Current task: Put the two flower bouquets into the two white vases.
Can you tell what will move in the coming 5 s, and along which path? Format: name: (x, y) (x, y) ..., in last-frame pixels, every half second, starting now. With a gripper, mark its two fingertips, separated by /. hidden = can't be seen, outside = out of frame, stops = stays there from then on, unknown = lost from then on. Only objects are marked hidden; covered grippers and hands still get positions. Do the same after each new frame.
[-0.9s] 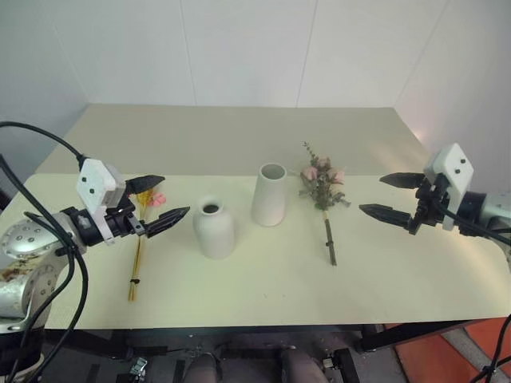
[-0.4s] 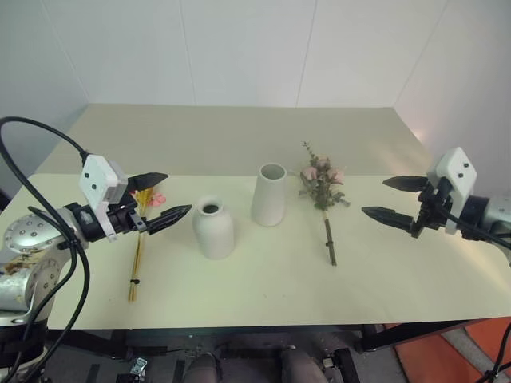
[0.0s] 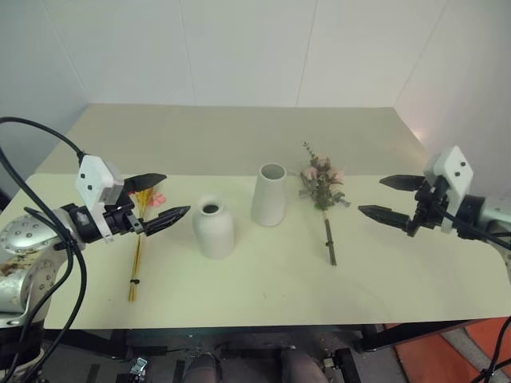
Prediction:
pink rose bouquet: (323, 194) (323, 194) (320, 193) (300, 196) (359, 73) (295, 40) (289, 53) (291, 53) (297, 44) (288, 73) (274, 112)
left gripper: (167, 176)/(191, 207) (184, 159)/(204, 198) (191, 163)/(208, 203) (188, 166)/(207, 205) (191, 161)/(209, 199) (188, 158)/(208, 188) (184, 158)/(205, 189) (180, 159)/(201, 190) (183, 158)/(203, 191) (181, 158)/(202, 190) (179, 159)/(200, 190)
right gripper: (378, 181)/(358, 207) (349, 207)/(327, 220) (329, 207)/(307, 224) (315, 205)/(312, 215) (346, 117)/(343, 121) (287, 82)/(283, 85) (281, 105)/(277, 108) (283, 105)/(279, 109) (286, 92)/(282, 96) (290, 112)/(277, 120) (295, 141)/(272, 155)

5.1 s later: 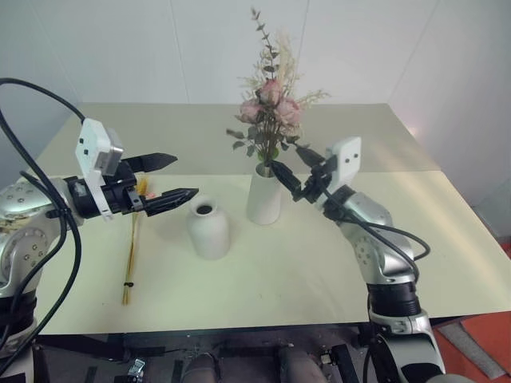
yellow wheat and flower bouquet: (141, 227) (141, 227) (141, 227) (141, 227) (145, 172) (155, 108) (197, 82) (213, 76) (210, 86) (213, 123) (216, 152)
left gripper: (178, 159)/(200, 190) (139, 178)/(168, 197) (133, 214)/(157, 235) (148, 223)/(156, 232) (149, 185)/(151, 190) (163, 134)/(165, 139) (205, 110)/(209, 113) (220, 104)/(225, 107) (216, 114)/(222, 117) (185, 151)/(200, 169) (157, 194)/(175, 230)
right gripper: (296, 147)/(271, 162) (335, 159)/(312, 184) (347, 184)/(343, 220) (347, 184)/(343, 223) (347, 183)/(343, 220) (347, 186)/(342, 222) (350, 192)/(341, 227) (351, 193)/(341, 229) (352, 191)/(342, 227) (354, 195)/(343, 230) (357, 199)/(346, 231)

